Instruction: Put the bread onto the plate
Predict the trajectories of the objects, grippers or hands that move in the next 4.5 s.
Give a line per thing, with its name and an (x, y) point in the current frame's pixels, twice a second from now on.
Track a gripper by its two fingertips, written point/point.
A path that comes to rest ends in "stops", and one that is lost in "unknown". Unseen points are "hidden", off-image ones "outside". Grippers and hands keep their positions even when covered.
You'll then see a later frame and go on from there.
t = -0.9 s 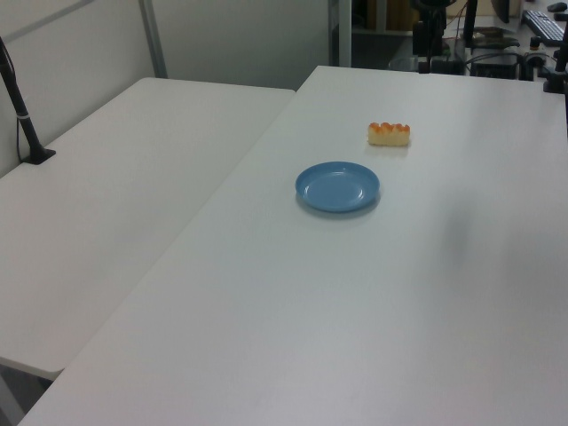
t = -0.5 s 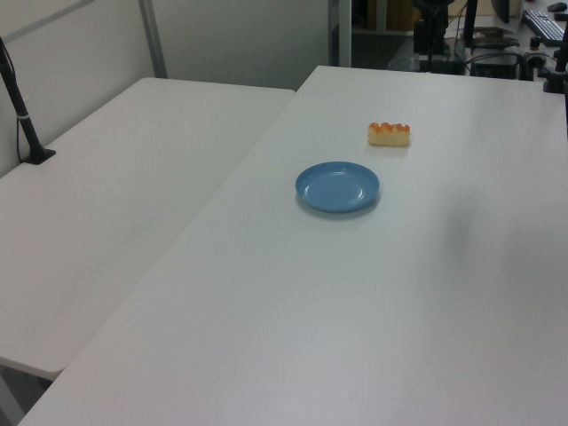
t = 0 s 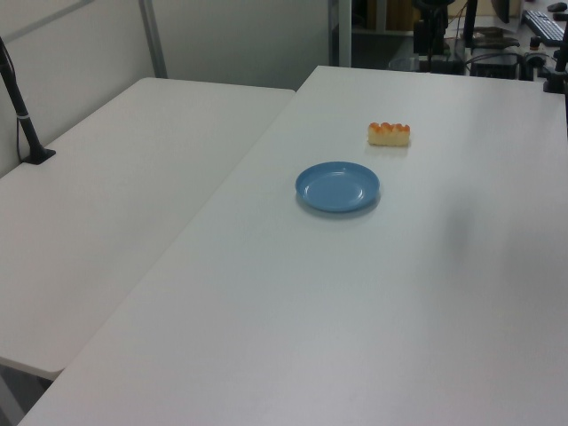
golden bread: (389, 135) (389, 135) (389, 135) (389, 135) (389, 135) (379, 138) (362, 152) (335, 185) (327, 188) (341, 184)
black robot gripper: (424, 71)/(438, 53) (407, 66)/(425, 49) (402, 97)/(417, 80) (392, 123)/(405, 105) (389, 133)/(396, 124) (377, 135)/(383, 128) (352, 143)/(358, 137) (328, 148)/(338, 141) (332, 141)/(354, 127) (378, 99)/(398, 84)

